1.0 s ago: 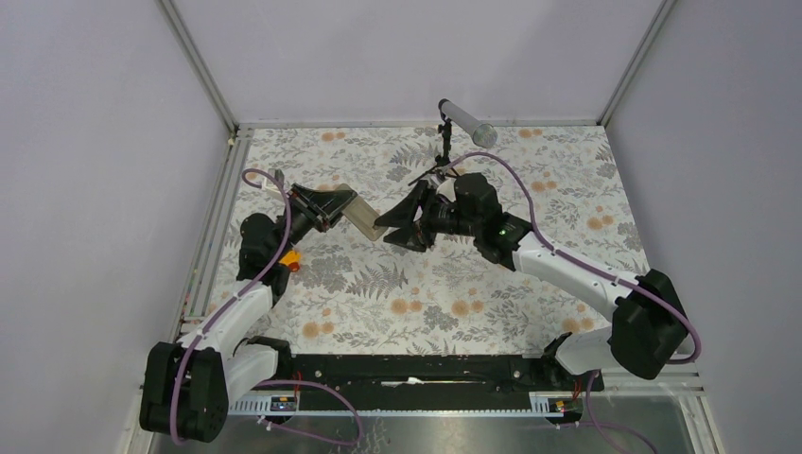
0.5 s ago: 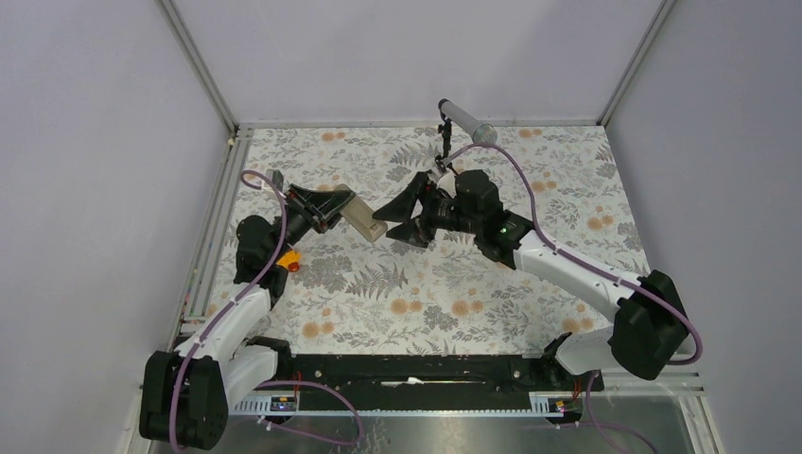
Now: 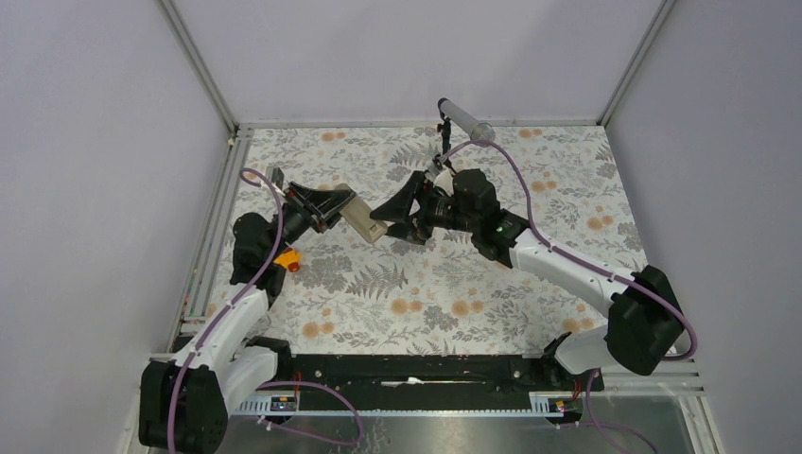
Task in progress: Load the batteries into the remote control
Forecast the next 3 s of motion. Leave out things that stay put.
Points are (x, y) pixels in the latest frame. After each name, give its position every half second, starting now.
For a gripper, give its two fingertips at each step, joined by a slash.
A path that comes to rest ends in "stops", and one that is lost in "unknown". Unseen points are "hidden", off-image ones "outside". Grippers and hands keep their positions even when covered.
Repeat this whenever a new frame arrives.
beige remote control: (358, 213) (358, 213) (360, 214) (369, 232) (390, 241) (474, 276) (491, 283)
robot's left gripper: (354, 194)/(353, 191) (355, 193)/(354, 189) (357, 194)/(356, 190) (373, 212)/(373, 211) (371, 220)/(380, 211) (316, 229)/(344, 219) (314, 232)/(342, 223)
robot's right gripper: (371, 214)/(384, 230) (368, 220)/(377, 230) (365, 221)/(378, 233) (369, 241)/(372, 239) (378, 244)/(382, 244) (479, 282)/(487, 282) (494, 286)/(503, 285)

